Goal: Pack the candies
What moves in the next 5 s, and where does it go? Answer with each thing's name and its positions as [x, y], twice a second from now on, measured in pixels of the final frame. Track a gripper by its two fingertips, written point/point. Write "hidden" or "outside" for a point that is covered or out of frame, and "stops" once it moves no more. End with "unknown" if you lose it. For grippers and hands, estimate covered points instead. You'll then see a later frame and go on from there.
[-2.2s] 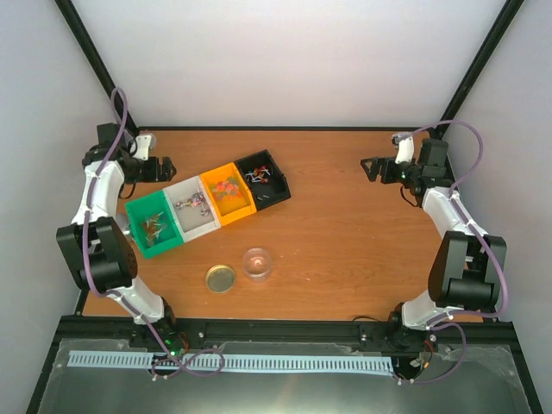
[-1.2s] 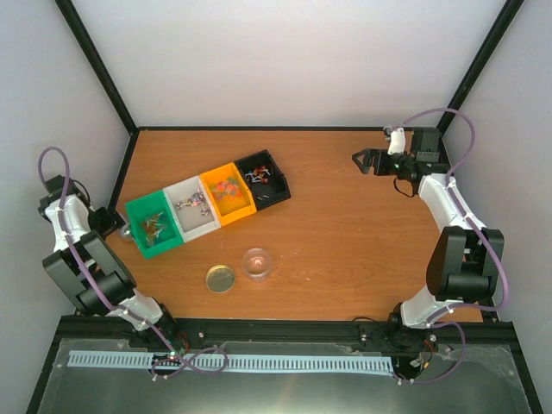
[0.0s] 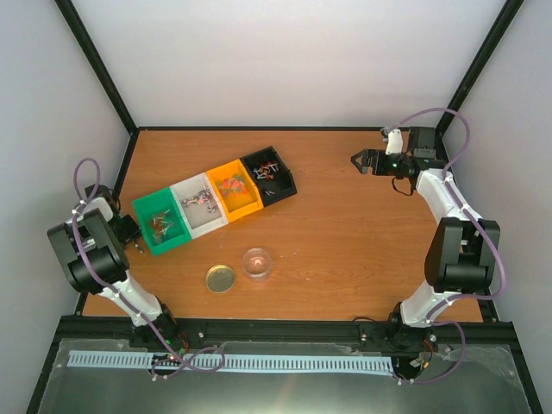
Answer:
metal scoop: [128, 234] [117, 204] [105, 154] [144, 81] [189, 64] [202, 75] [209, 79] [241, 99] [256, 171] [251, 192] [247, 213]
robot's left gripper: [125, 248]/[135, 240] [128, 243]/[129, 242] [116, 173]/[117, 172] [158, 88]/[158, 87] [209, 84]/[209, 84] [220, 97]/[220, 97] [221, 98]/[220, 98] [204, 121]/[212, 119] [204, 141]/[214, 152] [239, 199]/[241, 215] [237, 200]/[239, 219]
robot's right gripper: [352, 160]/[375, 160] [351, 157]/[373, 157] [338, 134]/[357, 130] [284, 118]/[296, 108] [226, 124]/[230, 117] [222, 118]/[223, 115] [221, 113]/[221, 113] [263, 123]/[264, 122] [285, 189]/[285, 187] [282, 214]/[282, 212] [281, 215]/[281, 213]

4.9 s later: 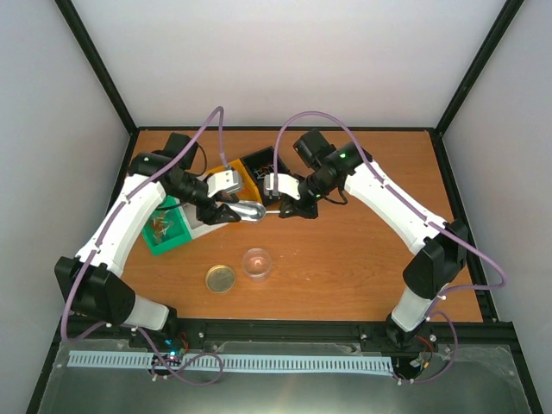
metal scoop: [247, 211] [247, 222] [247, 222] [247, 218] [249, 202] [250, 200] [251, 198] [252, 197] [253, 195] [257, 198] [271, 193]
robot's left gripper: [237, 201]/[239, 219] [237, 188]/[240, 210] [241, 205]/[241, 214] [242, 208]/[242, 208] [243, 194]/[243, 194] [246, 194]/[246, 194] [247, 196]/[247, 196] [246, 187]/[248, 201] [234, 168]/[243, 185] [216, 154]/[232, 169] [194, 163]/[211, 179]
robot's right gripper: [281, 216]/[281, 213] [280, 222]/[280, 220] [279, 223]/[279, 220] [282, 219]/[281, 204] [277, 204]/[276, 188] [271, 200]/[271, 190] [270, 196]/[270, 195] [268, 193]/[269, 193] [271, 190]/[271, 189] [273, 194]/[273, 193] [285, 194]/[285, 193]

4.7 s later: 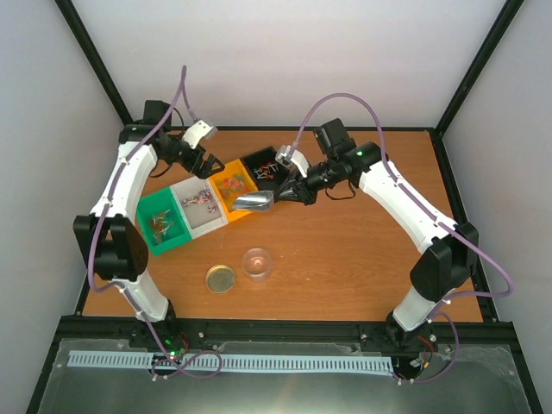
metal scoop: [260, 200] [282, 186] [284, 183] [282, 182] [281, 181] [279, 176] [278, 175] [281, 182] [283, 183] [285, 185] [289, 184]
row of four colored candy bins: [215, 201] [215, 201] [215, 201] [215, 201] [223, 206] [225, 207] stops
robot's left gripper: [204, 152]/[223, 168] [193, 167]/[208, 181] [193, 164]/[206, 173] [197, 174]/[208, 180] [202, 179]/[213, 185] [204, 181]/[214, 186] [204, 181]/[214, 186] [203, 182]/[214, 188] [201, 176]/[216, 184] [201, 173]/[216, 181] [206, 177]/[220, 185]
robot's right gripper: [276, 196]/[276, 195] [293, 185]/[294, 184] [294, 178]/[295, 177] [291, 177]/[292, 176] [291, 179]/[292, 178] [287, 175]/[288, 174] [284, 178]/[285, 177] [289, 189]/[290, 188] [290, 188]/[291, 187] [294, 190]/[294, 190] [297, 184]/[298, 184]

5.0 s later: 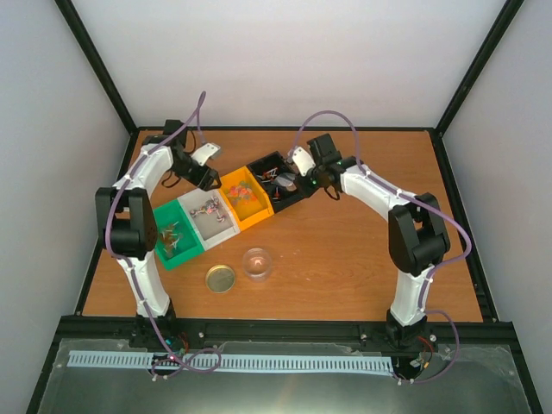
metal scoop: [289, 184] [284, 183] [278, 179] [276, 182] [279, 185] [284, 180] [281, 173] [275, 195] [279, 233] [282, 250] [283, 248]
red and orange lollipops: [269, 175] [269, 175] [268, 175] [268, 175] [270, 177] [278, 176] [282, 175] [280, 196] [286, 233] [287, 250] [269, 257]
robot's left gripper: [207, 178]/[221, 186] [216, 181]/[228, 190] [223, 180]/[232, 187] [223, 180]/[233, 189] [223, 178]/[234, 187] [223, 179]/[234, 187] [221, 178]/[234, 186] [209, 162]/[226, 171] stops
robot's right gripper: [297, 183]/[297, 182] [290, 184]/[290, 183] [282, 183]/[283, 183] [282, 190]/[283, 189] [285, 193]/[286, 193] [292, 191]/[293, 191] [294, 180]/[295, 180] [292, 192]/[292, 191] [301, 232]/[301, 231] [300, 246]/[300, 245] [298, 242]/[298, 241]

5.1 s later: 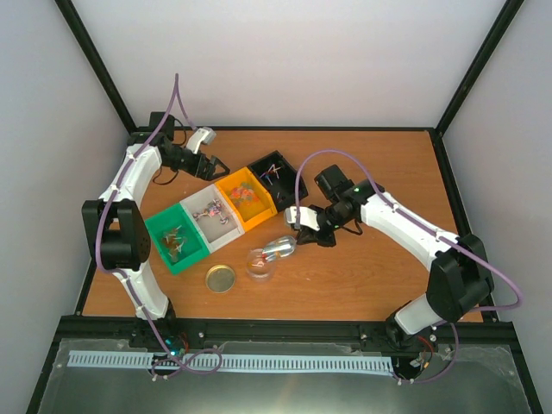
metal scoop: [284, 247] [283, 242] [276, 209] [270, 198] [273, 201] [274, 193] [264, 187] [263, 189] [265, 192] [263, 188] [267, 193]
row of four colored candy bins: [229, 211] [229, 211] [229, 211] [230, 211] [234, 209] [241, 207] stops
colorful gummy candies: [243, 194] [243, 194] [243, 194] [244, 193] [248, 190] [254, 186] [253, 185] [254, 185] [254, 187] [254, 184] [259, 188]
robot's left gripper: [211, 164]/[229, 172] [212, 164]/[229, 172] [209, 168]/[228, 176] [201, 169]/[221, 178] [209, 184]/[226, 193] [219, 191]/[234, 200] [220, 191]/[234, 199] [223, 191]/[236, 199] [221, 183]/[237, 192] [216, 181]/[233, 189] [213, 176]/[231, 183]
robot's right gripper: [298, 242]/[298, 241] [297, 237]/[297, 236] [294, 208]/[294, 207] [273, 200]/[274, 199] [278, 196]/[279, 195] [281, 192]/[282, 191] [273, 188]/[274, 187] [271, 195]/[272, 194] [273, 201]/[274, 200] [273, 196]/[274, 195] [278, 199]/[279, 198]

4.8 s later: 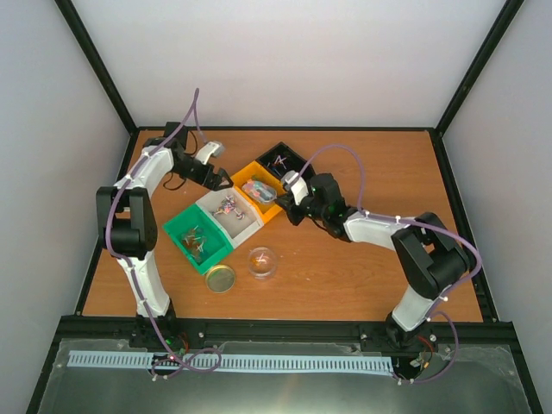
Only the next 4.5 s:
metal scoop: [265, 193] [270, 191] [277, 192] [275, 195] [267, 219] [276, 248] [287, 248] [287, 248] [287, 236] [286, 223]
colorful gummy candies: [256, 189] [263, 188] [270, 188] [269, 192] [260, 220] [268, 250] [278, 252] [278, 253] [274, 257] [271, 260]
robot's right gripper: [277, 199]/[277, 199] [281, 197]/[282, 197] [290, 199]/[291, 198] [288, 200]/[289, 200] [284, 220]/[284, 219] [295, 246]/[295, 245] [306, 245]/[306, 244] [302, 245]/[302, 244] [302, 242]/[302, 241] [297, 220]/[298, 219]

